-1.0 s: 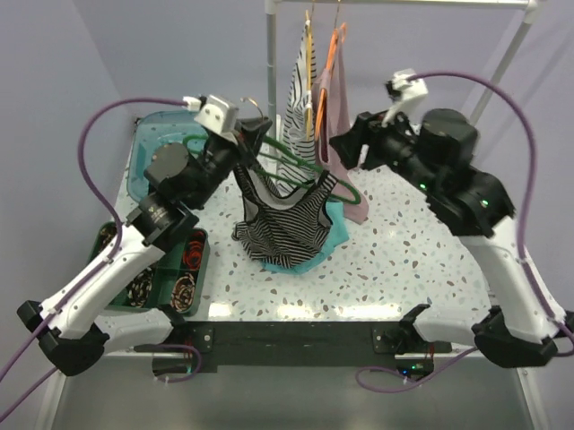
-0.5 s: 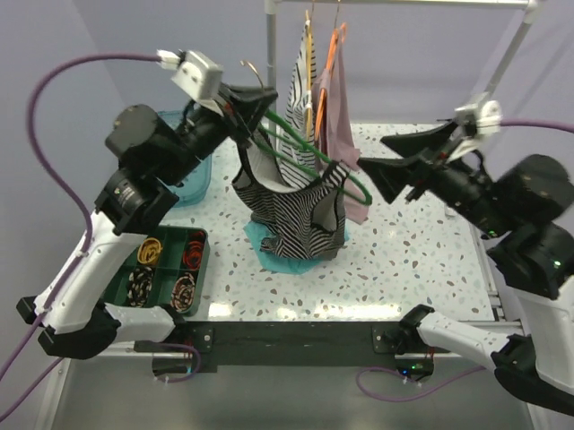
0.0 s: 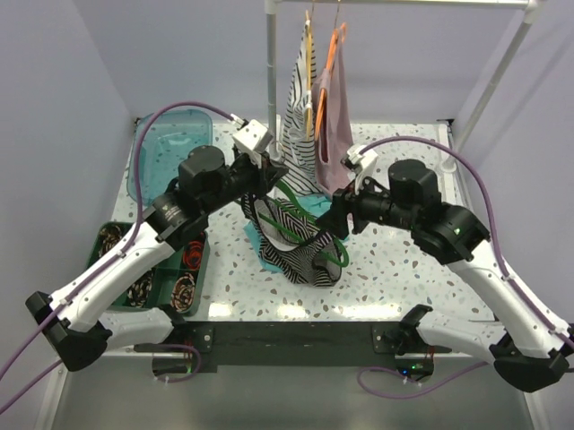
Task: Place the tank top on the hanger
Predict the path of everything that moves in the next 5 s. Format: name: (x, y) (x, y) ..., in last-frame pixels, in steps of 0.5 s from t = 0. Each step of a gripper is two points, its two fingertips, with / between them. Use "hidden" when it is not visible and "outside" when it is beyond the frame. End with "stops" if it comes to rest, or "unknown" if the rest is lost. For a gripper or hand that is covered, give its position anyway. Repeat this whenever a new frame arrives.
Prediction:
black and white striped tank top: (294, 242) (293, 241) (296, 243) (310, 245) (357, 215) (391, 187) (392, 191) (390, 193) (380, 167) (371, 141) (368, 133)
green hanger: (287, 213) (294, 208) (310, 211) (345, 224) (412, 173) (455, 129) (427, 132) (397, 131) (389, 103) (382, 77) (381, 70)
robot's left gripper: (287, 167)/(287, 167) (289, 161)/(289, 161) (278, 146)/(300, 161) (253, 138)/(278, 152) (254, 142)/(279, 156) (265, 160)/(287, 169) (272, 170)/(292, 178) (269, 175)/(288, 184) (267, 179)/(286, 189) (266, 181)/(285, 190) (261, 181)/(285, 191)
robot's right gripper: (316, 222)/(329, 207) (316, 234)/(321, 229) (335, 239)/(336, 238) (371, 259)/(372, 258) (430, 235)/(432, 235) (449, 177)/(451, 177) (413, 206)/(415, 206) (400, 164)/(402, 164) (394, 101)/(396, 101) (387, 103)/(389, 103) (369, 116)/(402, 118)

